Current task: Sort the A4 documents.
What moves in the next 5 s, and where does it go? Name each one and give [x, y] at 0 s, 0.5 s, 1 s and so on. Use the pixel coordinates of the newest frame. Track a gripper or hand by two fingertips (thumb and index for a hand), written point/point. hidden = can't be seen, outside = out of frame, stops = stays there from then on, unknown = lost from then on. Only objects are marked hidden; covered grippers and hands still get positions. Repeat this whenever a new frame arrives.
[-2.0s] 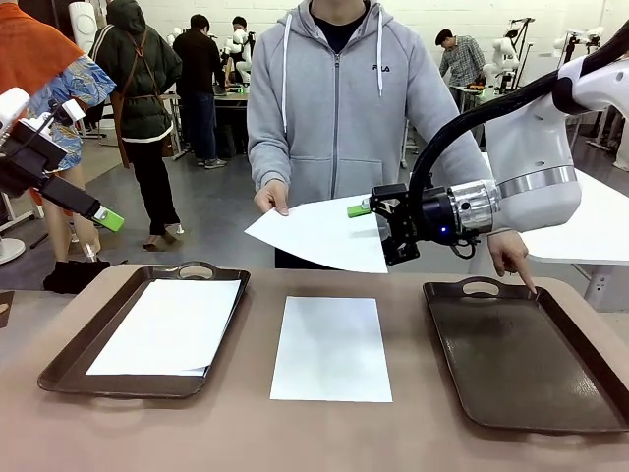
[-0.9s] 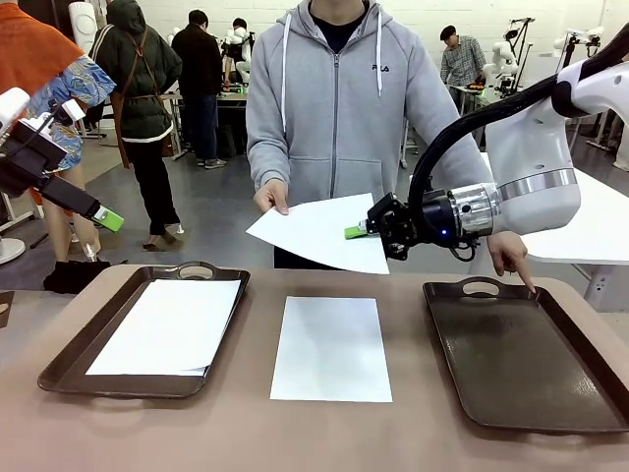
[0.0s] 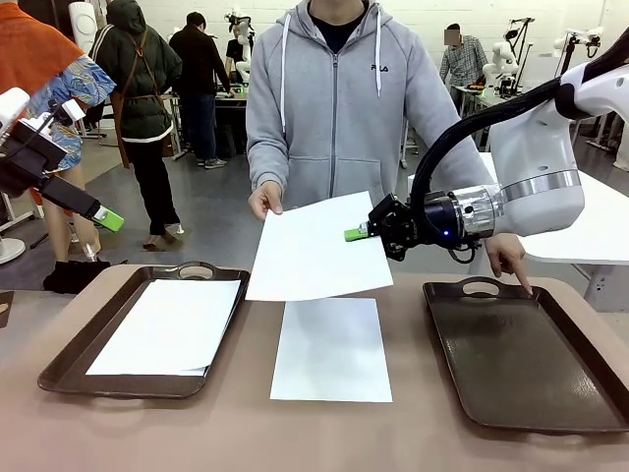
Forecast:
white A4 sheet: [320, 249] [330, 256] [339, 259] [373, 271] [444, 288] [468, 298] [481, 309] [492, 321] [505, 331] [511, 337] [513, 340]
hand on the left: [279, 213]/[267, 219] [272, 239]/[263, 247] [266, 268]/[258, 274] stops
hand on the right: [498, 275]/[532, 294] [496, 276]/[530, 294] [495, 276]/[529, 295] [499, 274]/[533, 293] [502, 270]/[536, 290] [504, 269]/[537, 288] [504, 266]/[538, 285] [503, 263]/[537, 280] [501, 262]/[534, 277] stops
robot's right gripper: [351, 235]/[351, 235] [353, 235]/[353, 235] [353, 235]/[353, 235] [377, 251]/[377, 251] [448, 261]/[448, 261] [475, 276]/[475, 275] [491, 287]/[491, 287] [504, 298]/[504, 298] [527, 315]/[526, 315] [526, 322]/[526, 322] [535, 328]/[534, 327]

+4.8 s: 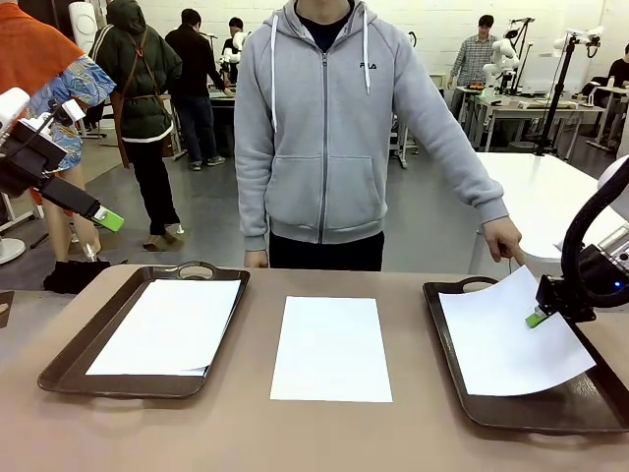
white A4 sheet: [512, 337] [515, 344] [511, 344] [511, 346] [512, 350] stops
hand on the right: [497, 261]/[531, 274] [497, 260]/[531, 274] [500, 261]/[534, 275] [503, 261]/[538, 275] [504, 260]/[538, 274] [409, 262]/[420, 269] [384, 265]/[390, 269] stops
robot's right gripper: [530, 324]/[530, 324] [534, 332]/[534, 332] [531, 332]/[527, 330] [542, 337]/[523, 325] [567, 343]/[534, 325] [581, 336]/[543, 316] [581, 337]/[543, 316] [581, 337]/[543, 316] [582, 335]/[544, 316] [592, 284]/[562, 283] [595, 221]/[593, 224]

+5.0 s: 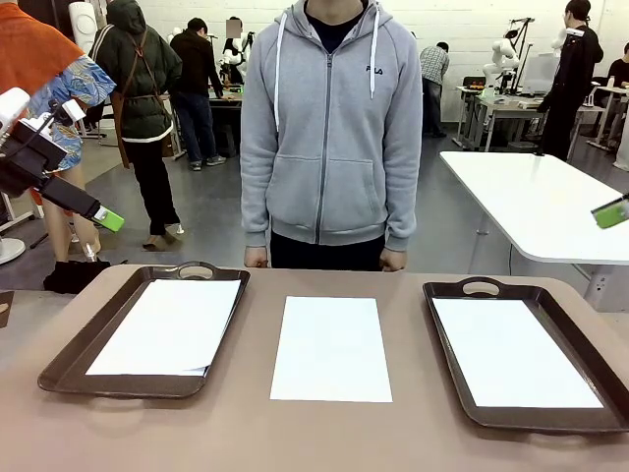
white A4 sheet: [331, 348] [331, 348] [331, 348] [331, 348] [331, 348] [331, 348] [331, 348] [331, 347] [334, 320] [340, 256] [339, 229]
hand on the left: [264, 265]/[257, 269] [264, 265]/[257, 269] [266, 265]/[258, 269] [268, 265]/[260, 269] [270, 265]/[262, 269] [272, 254]/[265, 259] [289, 263]/[273, 270] [305, 300]/[280, 308] [298, 277]/[283, 287] [299, 230]/[285, 237] [298, 210]/[285, 216]
hand on the right: [381, 265]/[388, 270] [381, 265]/[388, 270] [383, 265]/[389, 271] [385, 265]/[391, 271] [386, 265]/[391, 271] [384, 256]/[391, 264] [370, 242]/[374, 253] [359, 251]/[361, 262] [370, 250]/[374, 262] [375, 225]/[384, 234] [375, 214]/[388, 221]
robot's right gripper: [595, 221]/[593, 224] [580, 191]/[595, 190] [586, 187]/[596, 187] [584, 189]/[589, 188] stops

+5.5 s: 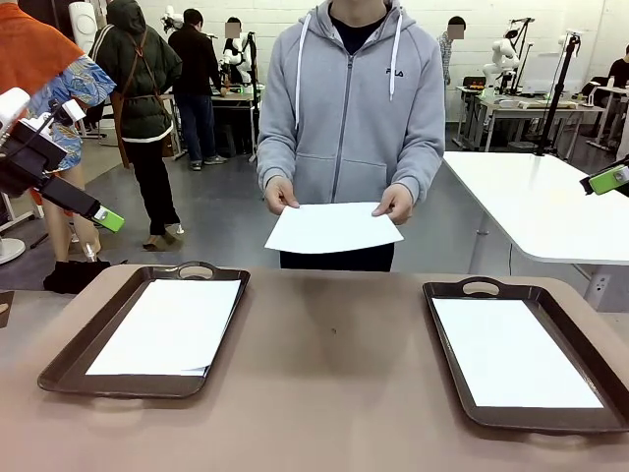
white A4 sheet: [333, 227] [330, 224] [330, 221] [335, 217] [344, 212] [352, 212] [348, 209] [342, 207] [337, 207] stops
hand on the left: [298, 206]/[284, 214] [295, 205]/[281, 213] [293, 205]/[280, 213] [243, 223]/[226, 235] [178, 249]/[152, 265] [186, 250]/[158, 267] [184, 252]/[155, 269] [180, 253]/[150, 272] stops
hand on the right: [372, 214]/[387, 220] [371, 213]/[385, 219] [372, 212]/[385, 218] [376, 210]/[391, 215] [387, 207]/[402, 211] [392, 205]/[408, 209] [386, 202]/[402, 206] [380, 200]/[396, 205] [377, 200]/[393, 205] stops
robot's left gripper: [118, 226]/[106, 220] [118, 226]/[106, 220] [118, 226]/[106, 220] [118, 226]/[106, 220] [118, 226]/[106, 220] [118, 226]/[106, 220] [118, 226]/[106, 220] [118, 226]/[106, 220] [131, 225]/[120, 225] [169, 166]/[171, 195] [222, 176]/[216, 215]

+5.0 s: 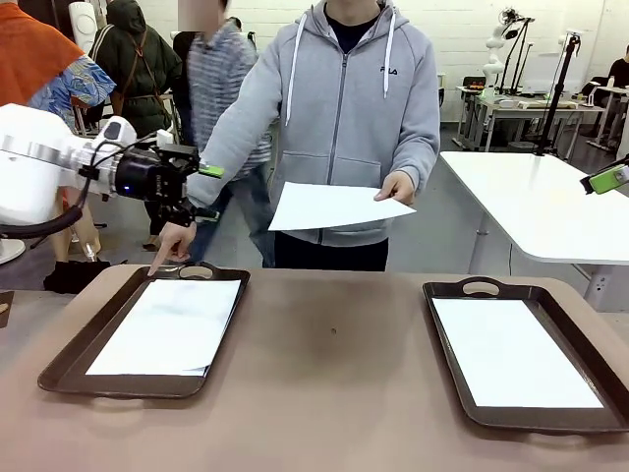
white A4 sheet: [336, 206] [336, 207] [332, 206] [332, 206] [332, 206] [334, 206] [337, 207] [336, 205] [336, 206] [336, 217] [336, 222]
robot's left gripper: [222, 176]/[216, 215] [250, 174]/[249, 217] [270, 176]/[271, 221] [291, 181]/[289, 225] [305, 178]/[304, 222] [312, 187]/[310, 218] [311, 196]/[310, 208] [310, 200]/[310, 202] stops

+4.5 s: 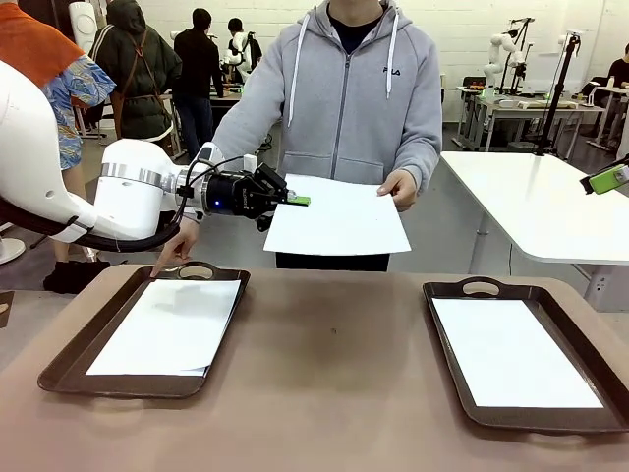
white A4 sheet: [336, 217] [336, 222] [314, 242] [283, 265] [228, 291] [201, 296] [191, 300] [183, 309] [175, 318] [172, 321] [170, 323]
hand on the left: [181, 257]/[151, 276] [182, 257]/[152, 275] [180, 257]/[151, 276] [181, 260]/[152, 280] [180, 259]/[151, 277] [180, 256]/[153, 275] [180, 254]/[154, 272] [182, 252]/[156, 268] [183, 250]/[159, 263] [207, 250]/[187, 260] [236, 250]/[222, 257]
hand on the right: [378, 193]/[392, 203] [379, 192]/[392, 202] [395, 245]/[400, 252] [389, 266]/[393, 271] stops
robot's left gripper: [309, 204]/[309, 204] [309, 204]/[309, 204] [309, 205]/[309, 206] [280, 228]/[280, 228] [224, 255]/[224, 255] [199, 265]/[199, 265] [184, 266]/[184, 266] [166, 284]/[166, 284] [160, 289]/[160, 289] [160, 291]/[160, 291] [162, 292]/[148, 301]

